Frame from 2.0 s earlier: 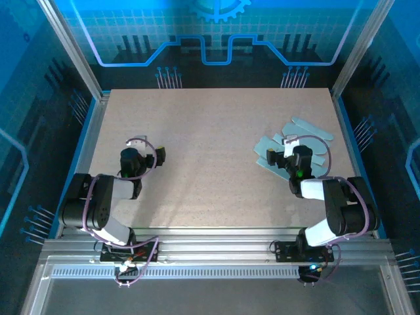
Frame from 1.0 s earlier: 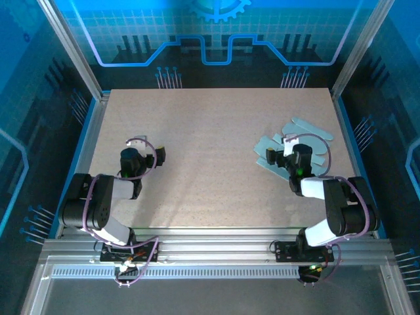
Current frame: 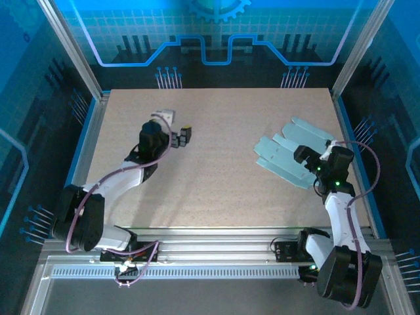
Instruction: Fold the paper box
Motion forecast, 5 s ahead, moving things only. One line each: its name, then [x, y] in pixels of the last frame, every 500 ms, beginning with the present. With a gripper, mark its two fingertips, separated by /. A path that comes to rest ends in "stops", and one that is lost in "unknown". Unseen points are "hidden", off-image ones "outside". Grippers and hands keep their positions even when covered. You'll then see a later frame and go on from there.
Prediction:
light blue paper box: [295, 153] [295, 153] [280, 153] [265, 152] [254, 152] [245, 152] [239, 151] [236, 150] [229, 155] [224, 161] [219, 166]
robot's left gripper: [164, 122]/[187, 127] [211, 133]/[230, 141] [214, 137]/[232, 143] [203, 139]/[222, 142] [181, 144]/[200, 144] [209, 129]/[226, 135] [223, 145]/[240, 149] [215, 148]/[233, 148] [208, 155]/[226, 152] [202, 159]/[217, 148] [198, 172]/[210, 158]
robot's right gripper: [300, 150]/[318, 161] [291, 145]/[304, 157] [271, 139]/[287, 150] [248, 147]/[267, 151] [207, 159]/[224, 151] [239, 147]/[259, 151] [250, 180]/[262, 190] [245, 180]/[252, 185] [243, 173]/[251, 178] [234, 178]/[242, 183] [221, 172]/[230, 177]

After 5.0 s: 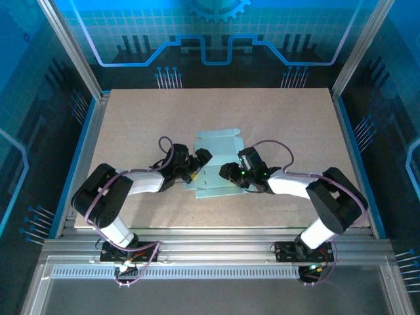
light blue paper box: [219, 166] [217, 163] [214, 161] [212, 159] [207, 163] [209, 159] [209, 159] [209, 159] [210, 158] [211, 157] [213, 157]
robot's left gripper: [198, 172]/[210, 158] [187, 171]/[203, 159] [189, 130]/[205, 128] [196, 136]/[208, 135] [182, 155]/[195, 152] [182, 170]/[197, 164] [191, 157]/[200, 155] [191, 164]/[196, 163] [192, 164]/[196, 162] stops
robot's right gripper: [222, 172]/[230, 177] [219, 153]/[228, 156] [219, 141]/[231, 143] [225, 167]/[235, 173] [222, 152]/[233, 157] [219, 135]/[230, 138] [243, 141]/[254, 146] [239, 147]/[248, 151] [238, 150]/[241, 151] stops

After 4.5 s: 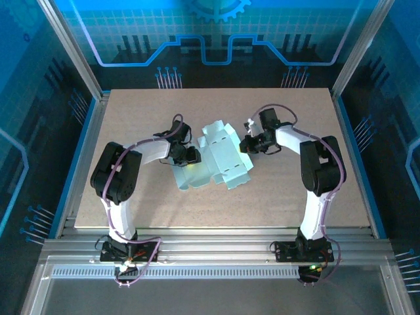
light blue paper box: [211, 157] [213, 157] [216, 158] [218, 158] [217, 157] [217, 158] [222, 156] [221, 154] [217, 152] stops
robot's left gripper: [193, 163]/[198, 162] [195, 165]/[199, 163] [195, 165]/[200, 164] [195, 166]/[199, 164] [195, 166]/[199, 164] [195, 166]/[199, 164] [194, 166]/[200, 164] [192, 152]/[204, 149] [201, 104]/[218, 111] [209, 95]/[216, 103] [216, 104]/[220, 109]
robot's right gripper: [240, 150]/[240, 150] [241, 149]/[241, 149] [243, 148]/[244, 148] [244, 148]/[253, 145] [245, 148]/[249, 147] [246, 149]/[246, 148] [248, 146]/[248, 146] [248, 144]/[248, 143] [244, 135]/[244, 135] [241, 131]/[241, 131] [241, 129]/[241, 129]

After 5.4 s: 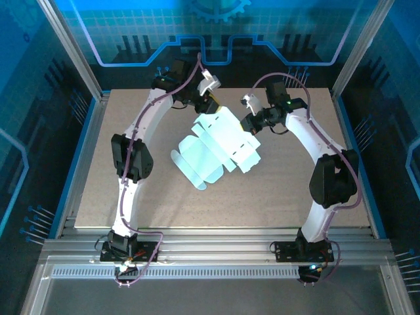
light blue paper box: [216, 147] [216, 146] [215, 146] [215, 146] [215, 147] [218, 149] [221, 151] [219, 146] [215, 139] [211, 131] [218, 131]
robot's left gripper: [219, 105]/[221, 109] [213, 96]/[223, 106] [206, 96]/[219, 99] [209, 100]/[220, 102] [217, 101]/[224, 103] [220, 112]/[222, 113] [221, 113]/[221, 113] [224, 116]/[224, 116] [227, 115]/[228, 116] [218, 106]/[231, 115] [197, 111]/[208, 120]
robot's right gripper: [241, 126]/[241, 126] [243, 125]/[243, 125] [241, 126]/[241, 126] [241, 125]/[241, 125] [241, 125]/[241, 125] [241, 125]/[241, 125] [243, 124]/[243, 124] [240, 128]/[240, 128] [235, 131]/[235, 131] [238, 123]/[238, 123] [247, 118]/[247, 118]

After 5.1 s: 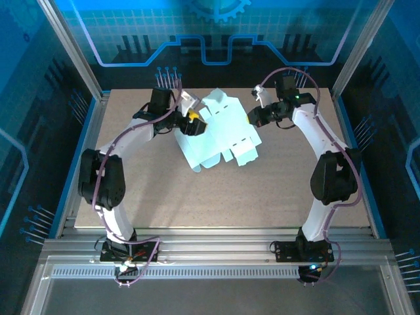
light blue paper box: [219, 131] [221, 137] [222, 137] [222, 137] [223, 138] [224, 140] [225, 141] [225, 142] [228, 146] [230, 153] [230, 157]
robot's left gripper: [198, 117]/[207, 125] [195, 115]/[203, 122] [198, 118]/[201, 122] [200, 120]/[201, 121] [203, 126]/[203, 126] [212, 135]/[212, 136] [218, 134]/[218, 135] [208, 124]/[214, 132] [196, 112]/[207, 120] [197, 117]/[207, 124] [217, 123]/[221, 129]
robot's right gripper: [247, 120]/[248, 119] [250, 124]/[250, 123] [250, 123]/[250, 123] [250, 123]/[250, 123] [250, 121]/[250, 121] [249, 124]/[250, 124] [250, 124]/[251, 124] [250, 124]/[251, 124] [252, 124]/[252, 124] [251, 131]/[251, 131] [246, 135]/[246, 135]

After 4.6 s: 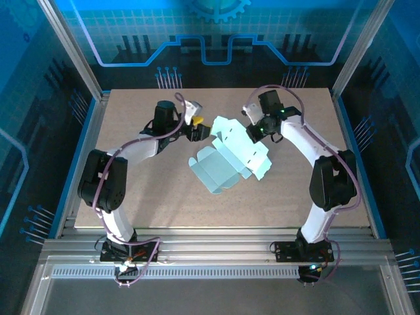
light blue paper box: [230, 155] [229, 158] [229, 161] [228, 162] [228, 163] [228, 164] [228, 165] [228, 165] [228, 165] [230, 175] [232, 169]
robot's left gripper: [202, 120]/[211, 128] [218, 124]/[222, 129] [223, 129]/[224, 131] [223, 128]/[225, 132] [225, 128]/[227, 131] [222, 128]/[225, 131] [217, 125]/[221, 131] [221, 124]/[224, 128] [223, 131]/[223, 131] [223, 140]/[223, 140] [222, 133]/[222, 133]
robot's right gripper: [250, 133]/[250, 133] [246, 135]/[246, 135] [245, 136]/[245, 136] [245, 136]/[245, 136] [245, 137]/[245, 137] [244, 137]/[245, 137] [244, 137]/[244, 137] [243, 137]/[243, 137] [243, 138]/[243, 138] [239, 143]/[244, 139] [245, 136]/[253, 132]

